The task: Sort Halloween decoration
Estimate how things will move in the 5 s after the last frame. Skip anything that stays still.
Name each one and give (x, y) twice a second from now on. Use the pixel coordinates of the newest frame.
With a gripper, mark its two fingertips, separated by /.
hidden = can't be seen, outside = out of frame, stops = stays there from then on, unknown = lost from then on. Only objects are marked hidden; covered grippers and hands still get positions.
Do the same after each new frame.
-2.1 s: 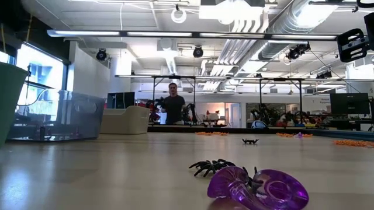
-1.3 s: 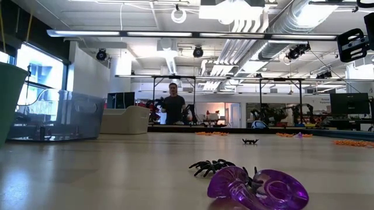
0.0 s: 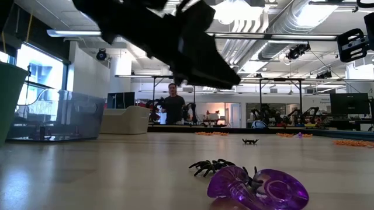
black toy spider: (250, 142) (250, 142) (253, 141) (254, 141) (253, 139) (248, 136) (237, 124) hidden hidden hidden hidden
robot's left gripper: (234, 86)/(240, 82) (242, 122)/(247, 121) (251, 142)/(255, 142) (244, 149)/(249, 151) (242, 152)/(247, 153) (244, 152)/(244, 152) (239, 127)/(239, 127) (163, 61)/(163, 61) outside outside outside

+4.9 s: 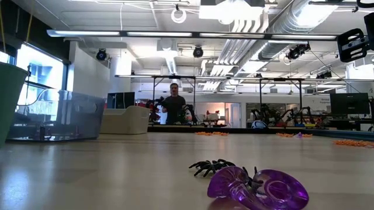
black toy spider: (212, 167) (212, 167) (212, 167) (214, 167) (216, 169) (221, 169) hidden hidden hidden hidden hidden
purple translucent witch hat: (280, 190) (280, 190) (280, 190) (286, 192) (290, 193) stops
robot's left gripper: outside (86, 8)/outside (181, 123)/(180, 127) (212, 164)/(217, 173) (215, 176)/(218, 188) (212, 184)/(212, 184) (213, 146)/(213, 146) (141, 29)/(141, 28) outside outside (23, 6)/outside

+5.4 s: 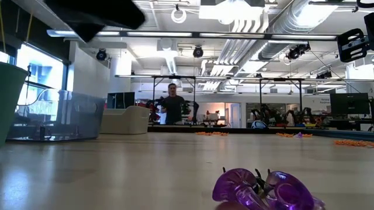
black toy spider: (257, 183) (257, 183) (259, 183) (272, 183) (278, 178) (261, 173) (243, 176) (243, 176) (244, 175) (253, 165) (255, 158)
robot's left gripper: (142, 15)/outside (239, 128)/(247, 123) (241, 164)/(250, 169) (252, 188)/(265, 198) (248, 192)/(257, 202) (228, 173)/(230, 175) (214, 81)/(214, 81) (241, 83)/(247, 70) (247, 170)/(254, 173) (226, 188)/(230, 199) (224, 195)/(224, 195)

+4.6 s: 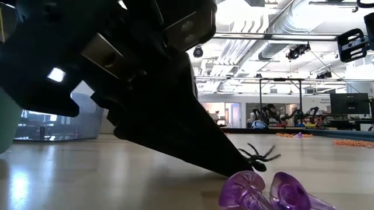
black toy spider: (255, 160) (256, 157) (252, 168) (252, 173) (252, 173) (251, 173) (248, 169) (244, 158) (243, 156) hidden hidden
robot's left gripper: (225, 191)/(227, 199) (226, 193)/(226, 193) (230, 171)/(230, 171) (232, 160)/(233, 161) (247, 148)/(258, 151) (254, 181)/(269, 194) (228, 209)/outside outside (230, 192)/(230, 193) (89, 45)/(87, 44) outside

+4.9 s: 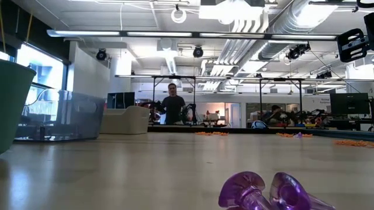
purple translucent witch hat: (244, 193) (244, 193) (244, 193) (244, 193) (244, 193) (244, 193) (244, 193) (244, 192) (242, 192) (233, 189) (225, 187)
purple translucent witch hat: (295, 195) (295, 195) (295, 195) (295, 195) (295, 195) (295, 195) (295, 195) (295, 195) hidden hidden (328, 189)
robot's left gripper: outside outside (65, 1)/outside (217, 104)/(220, 75) (229, 180)/(224, 167) (208, 197)/(171, 193) (239, 169)/(222, 159) outside outside outside outside

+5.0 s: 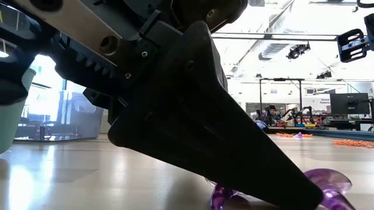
purple translucent witch hat: (225, 187) (206, 171) stops
purple translucent witch hat: (328, 189) (278, 176) (278, 176) (277, 174) (278, 171) (263, 145) (168, 96) (72, 47) hidden hidden hidden
robot's left gripper: outside (261, 181)/(261, 182) (262, 179)/(262, 180) (261, 178)/(262, 181) (264, 176)/(264, 176) (274, 119)/(274, 119) (147, 64)/(147, 64) (67, 44)/(67, 44) (50, 86)/(50, 86) (64, 71)/(62, 70) (124, 43)/(119, 31)

